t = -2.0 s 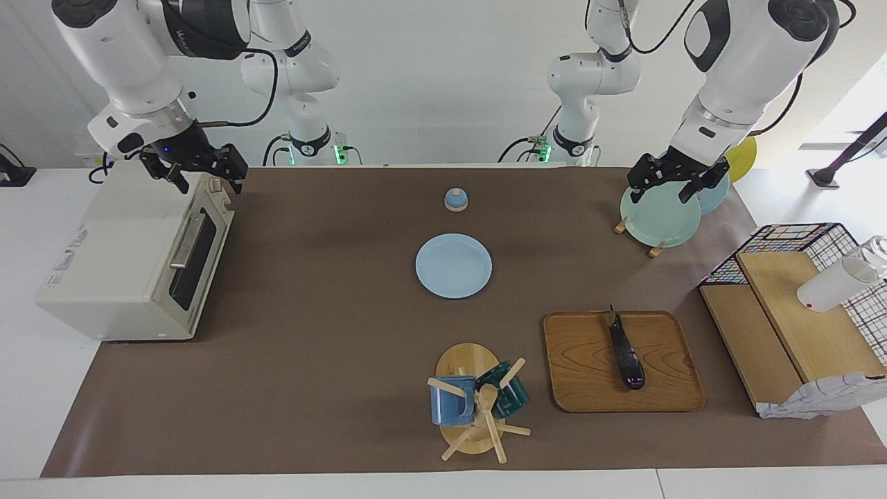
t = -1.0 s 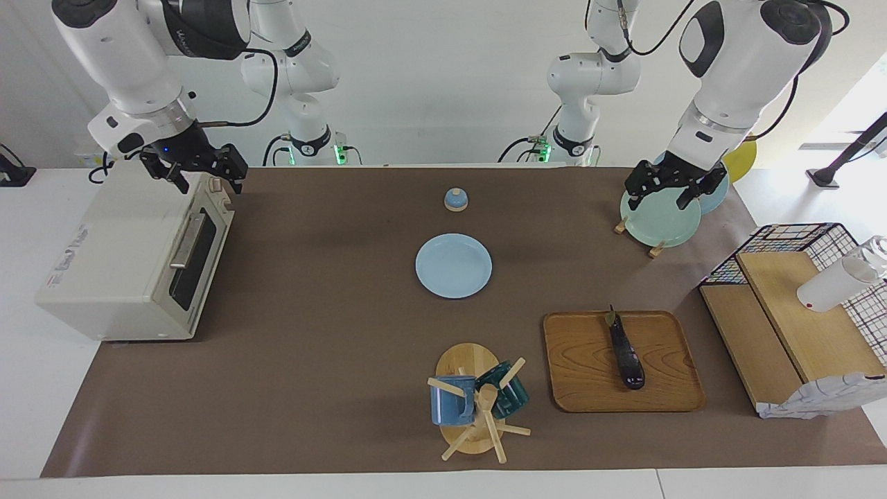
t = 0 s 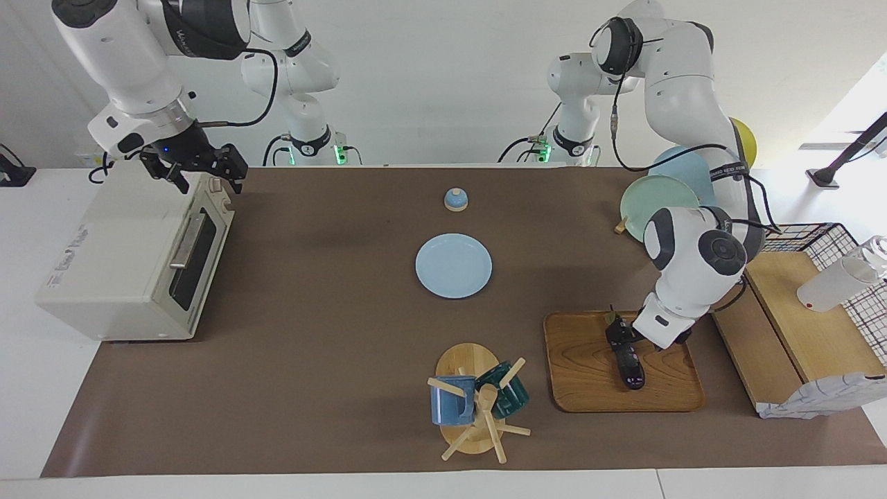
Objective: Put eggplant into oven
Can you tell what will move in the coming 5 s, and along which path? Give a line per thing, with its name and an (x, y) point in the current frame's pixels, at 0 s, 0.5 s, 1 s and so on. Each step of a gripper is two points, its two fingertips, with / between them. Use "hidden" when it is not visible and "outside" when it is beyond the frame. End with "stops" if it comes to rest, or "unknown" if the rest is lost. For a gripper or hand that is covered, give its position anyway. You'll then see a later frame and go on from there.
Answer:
dark purple eggplant: (626, 353) (626, 353) (627, 353) (629, 352) (622, 306) (560, 263) (469, 243) (452, 248) (452, 251) stops
oven door with glass window: (197, 259) (197, 259) (197, 259) (197, 259) (197, 259) (197, 259) (197, 259) (197, 259) (198, 259) (204, 261) (221, 267)
robot's left gripper: (618, 347)/(658, 347) (618, 354)/(659, 356) (615, 357)/(650, 359) (622, 356)/(639, 357) (615, 310)/(632, 310) (527, 252)/(544, 252) (454, 242)/(469, 244) (441, 252)/(455, 254) (443, 255)/(457, 257) (441, 256)/(468, 259) (493, 243)/(532, 247)
robot's right gripper: (187, 190)/(236, 190) (187, 190)/(236, 190) (187, 190)/(236, 190) (187, 190)/(236, 190) (187, 190)/(236, 190) (208, 211)/(227, 211) (195, 230)/(195, 230) (192, 234)/(193, 234) (191, 236)/(192, 236) (217, 242)/(217, 242) (258, 261)/(258, 261)

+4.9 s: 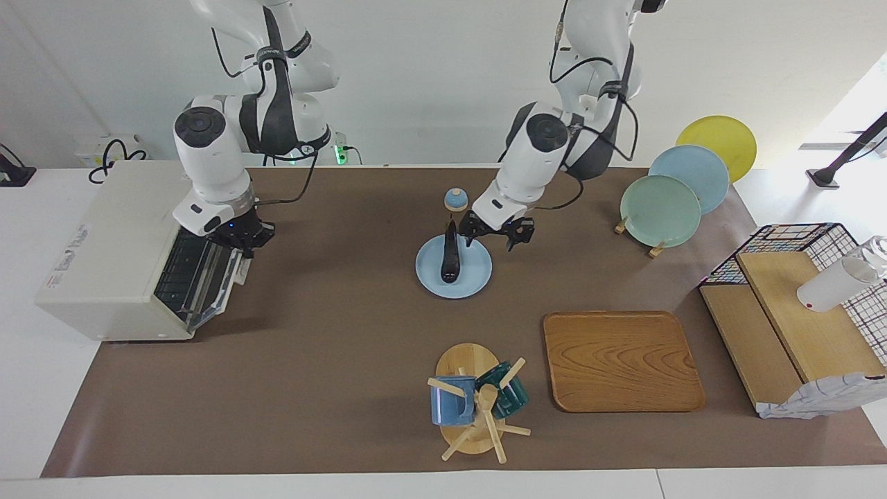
dark purple eggplant: (450, 255) (450, 255) (450, 255) (450, 255) (450, 255) (450, 255) (450, 255) (449, 255) (412, 254) (312, 267) (221, 268)
light blue plate: (453, 265) (453, 265) (453, 265) (453, 265) (453, 265) (453, 265) (453, 265) (452, 265) (425, 262) (309, 266) (222, 263)
oven door with glass window: (219, 266) (234, 275) (240, 280) stops
robot's left gripper: (480, 245)/(518, 249) (600, 236)/(642, 238) (620, 215)/(664, 216) (624, 204)/(669, 205) (628, 194)/(675, 195) stops
robot's right gripper: (254, 258)/(254, 258) (277, 276)/(278, 276) (285, 282)/(285, 282) (339, 274)/(353, 273) (431, 249)/(464, 248) (475, 271)/(497, 270) (483, 264)/(500, 263) (481, 268)/(490, 268) (466, 261)/(467, 261) (361, 265)/(362, 265) (262, 256)/(264, 256)

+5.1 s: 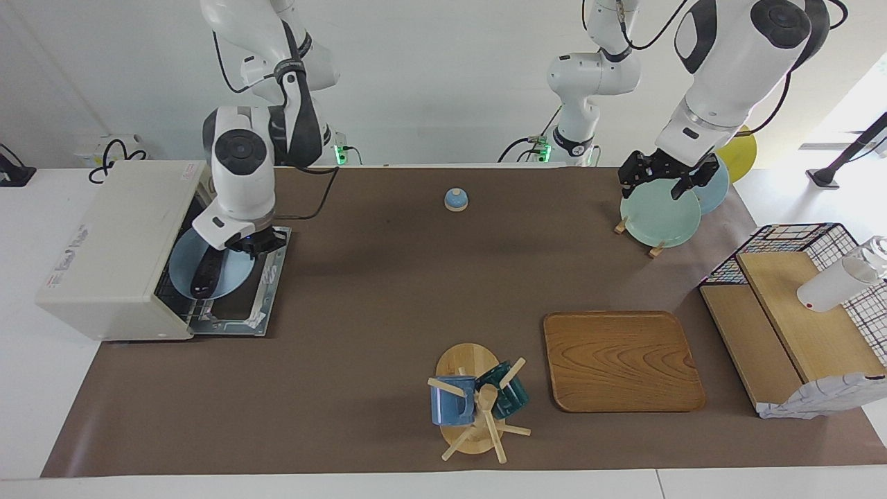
oven door with glass window: (240, 280) (240, 280) (240, 280) (240, 280) (240, 280) (239, 279) (225, 272) (203, 261) stops
robot's right gripper: (254, 257)/(255, 257) (236, 263)/(237, 263) (227, 262)/(252, 261) (284, 277)/(286, 277) (290, 287)/(290, 287) (284, 283)/(284, 283) (264, 271)/(265, 271) (197, 245)/(198, 245) (205, 211)/(217, 209) (195, 211)/(234, 208) (194, 199)/(245, 195)

